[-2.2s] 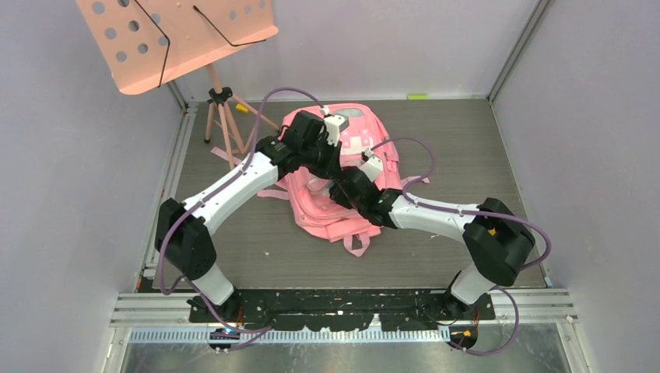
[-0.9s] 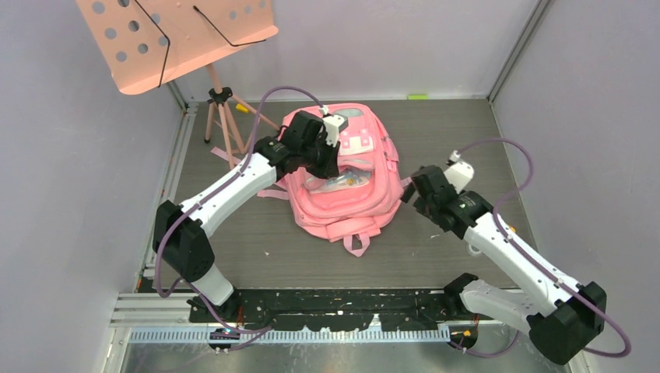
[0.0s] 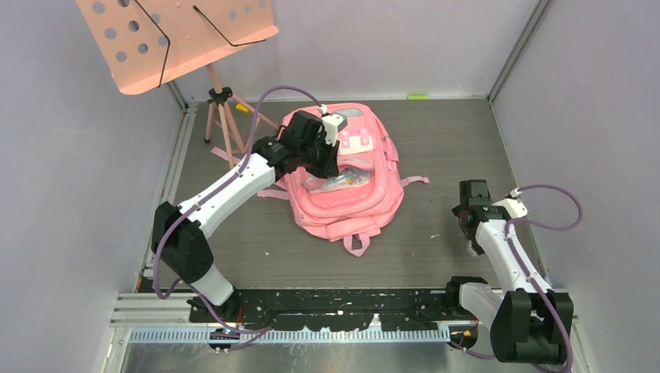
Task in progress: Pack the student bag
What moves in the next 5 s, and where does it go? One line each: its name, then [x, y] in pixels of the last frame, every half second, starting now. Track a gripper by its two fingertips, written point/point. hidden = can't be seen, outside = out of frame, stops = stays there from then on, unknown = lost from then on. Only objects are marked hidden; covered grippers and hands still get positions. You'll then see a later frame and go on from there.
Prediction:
clear tape roll: [474, 249] [474, 249] [474, 249] [447, 238] [429, 231] [428, 231] [428, 231] [427, 231] [409, 234] [397, 237] [396, 238]
robot's right gripper: [465, 219]/[482, 245] [463, 224]/[477, 251] [458, 226]/[475, 250] [434, 212]/[451, 233] [409, 207]/[427, 224] [418, 218]/[430, 225] [416, 223]/[425, 228] [418, 224]/[419, 225] [410, 215]/[411, 215] [378, 206]/[378, 206] [410, 229]/[423, 235]

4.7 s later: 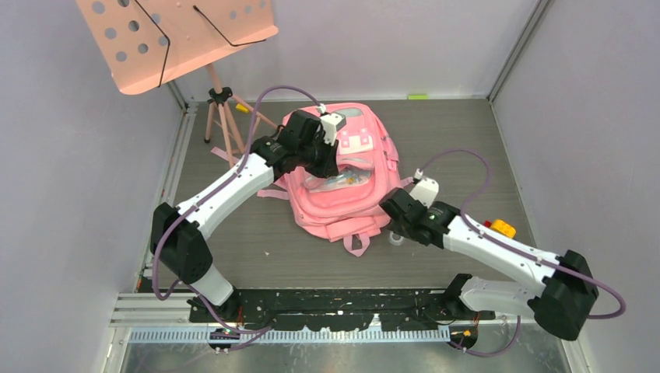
pink backpack: [341, 172] [341, 172] [341, 172] [341, 172] [341, 172] [341, 172] [341, 172] [340, 171] [340, 171] [344, 175] [350, 182]
clear tape roll: [396, 238] [396, 238] [396, 237] [395, 235] [399, 226] [381, 204] hidden hidden hidden [358, 183] hidden
robot's left gripper: [336, 171]/[337, 172] [336, 172]/[337, 172] [336, 171]/[337, 172] [335, 171]/[337, 172] [335, 171]/[337, 172] [336, 171]/[337, 172] [336, 171]/[337, 172] [334, 170]/[336, 170] [336, 171]/[337, 172] [349, 192]/[350, 192] [348, 203]/[366, 220]
robot's right gripper: [394, 222]/[402, 225] [405, 230]/[419, 237] [398, 236]/[412, 242] [399, 235]/[403, 237] [406, 233]/[410, 235] [388, 204]/[393, 206] [366, 185]/[370, 187] [362, 179]/[370, 182] [359, 180]/[377, 186] [389, 178]/[412, 188] [387, 186]/[410, 196]

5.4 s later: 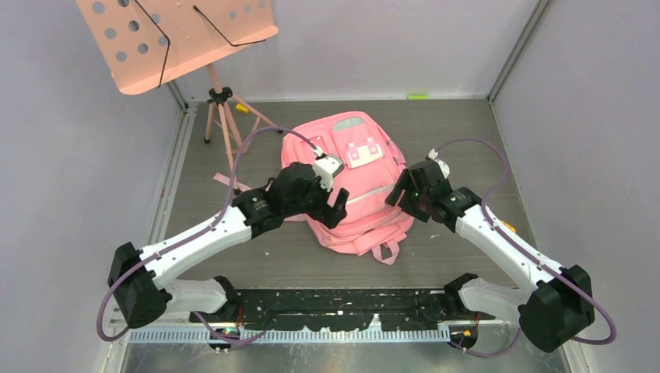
robot's left gripper: [323, 196]/[346, 213] [306, 203]/[326, 211] [307, 214]/[320, 218] [311, 224]/[319, 226] [317, 221]/[327, 222] [314, 220]/[323, 222] [316, 221]/[323, 223] [322, 225]/[323, 225] [333, 235]/[334, 236] [345, 241]/[346, 241] [363, 241]/[364, 241]
robot's right gripper: [387, 201]/[407, 210] [383, 198]/[397, 205] [386, 202]/[390, 204] [386, 202]/[390, 204] [386, 202]/[390, 204] [386, 203]/[389, 205] [386, 203]/[389, 205] [386, 203]/[390, 205] stops

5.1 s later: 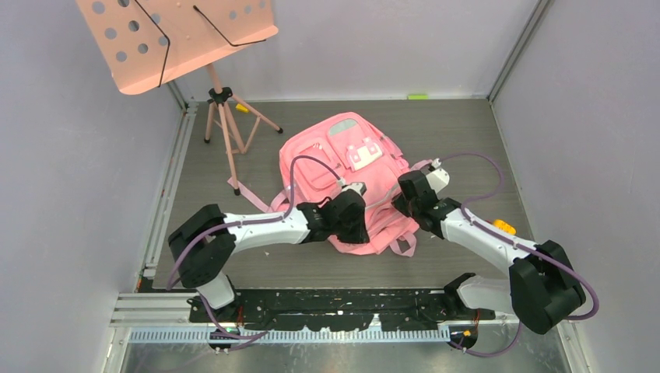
robot's left gripper: [368, 241]/[369, 241] [361, 235]/[378, 238] [332, 216]/[351, 217] [325, 212]/[342, 212] [331, 216]/[339, 216] [330, 215]/[331, 215] [326, 211]/[326, 211] [324, 207]/[327, 209] [358, 192]/[374, 207] [378, 196]/[383, 201] [370, 202]/[370, 203]
robot's right gripper: [394, 199]/[396, 201] [395, 202]/[408, 209] [381, 221]/[397, 223] [364, 236]/[377, 235] [368, 236]/[372, 236] [375, 233]/[376, 233] [404, 209]/[404, 209] [412, 196]/[413, 196] stops

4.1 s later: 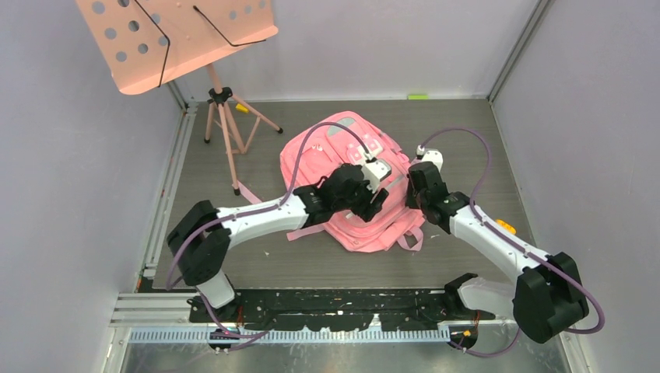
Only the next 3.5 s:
pink backpack: [352, 181] [350, 183] [348, 184] [346, 185] [341, 183] stops
robot's left gripper: [366, 193]/[381, 207] [379, 199]/[380, 199] [367, 203]/[368, 204] [361, 207]/[362, 208] [359, 207]/[360, 208] [343, 200]/[364, 223] [278, 169]/[307, 177] [213, 158]/[248, 155]
robot's right gripper: [411, 195]/[411, 195] [411, 196]/[411, 196] [408, 195]/[408, 195] [403, 190]/[403, 190] [393, 184]/[393, 184] [393, 167]/[410, 159] [428, 156]/[451, 157] [457, 153]/[483, 159]

